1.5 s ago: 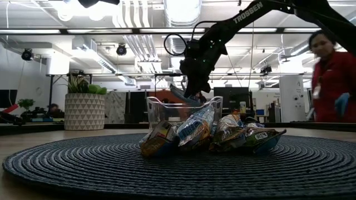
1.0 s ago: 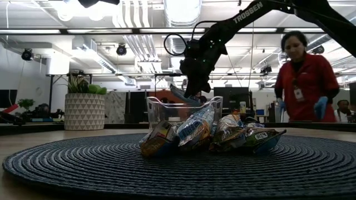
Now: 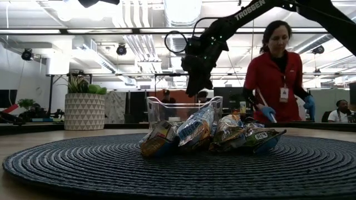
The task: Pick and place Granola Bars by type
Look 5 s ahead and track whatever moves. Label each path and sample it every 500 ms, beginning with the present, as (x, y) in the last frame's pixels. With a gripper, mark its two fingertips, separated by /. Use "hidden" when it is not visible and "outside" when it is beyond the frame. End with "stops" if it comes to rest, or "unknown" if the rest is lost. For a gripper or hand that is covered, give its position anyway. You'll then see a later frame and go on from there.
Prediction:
robot's left gripper: (115, 2)/(115, 2) (115, 2)/(115, 2) (115, 2)/(115, 2) (116, 1)/(116, 1) (116, 0)/(116, 0) outside outside outside outside outside outside
robot's right gripper: (186, 93)/(188, 96) (185, 56)/(185, 56) (195, 8)/(195, 8) outside outside outside outside outside outside outside outside

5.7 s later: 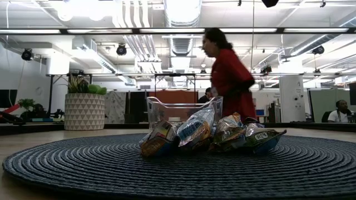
robot's left gripper: outside outside outside (169, 15)/outside (155, 28)/(175, 3) (140, 32)/(165, 11) (143, 62)/(171, 44) (143, 91)/(174, 79) (151, 91)/(182, 79) (152, 97)/(182, 91) (143, 99)/(175, 94)

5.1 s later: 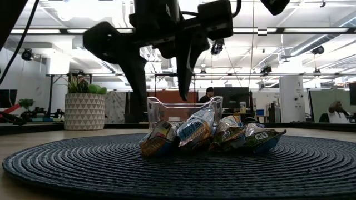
blue and orange granola bar: (159, 139) (159, 139) (159, 139) (157, 139) (155, 139) (153, 139) (151, 139) (149, 139) (154, 133) (164, 94) hidden
robot's left gripper: (141, 98)/(173, 94) (138, 109)/(171, 105) (138, 122)/(172, 118) (131, 126)/(165, 124) (134, 126)/(161, 125) (142, 131)/(170, 129) (136, 136)/(161, 135) (145, 136)/(155, 135) (148, 135)/(157, 134) (150, 104)/(159, 103) (191, 49)/(198, 45)

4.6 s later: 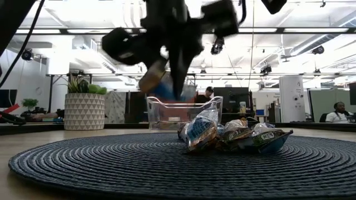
robot's left gripper: (157, 95)/(165, 93) (199, 37)/(206, 32) outside outside outside outside outside outside outside outside outside

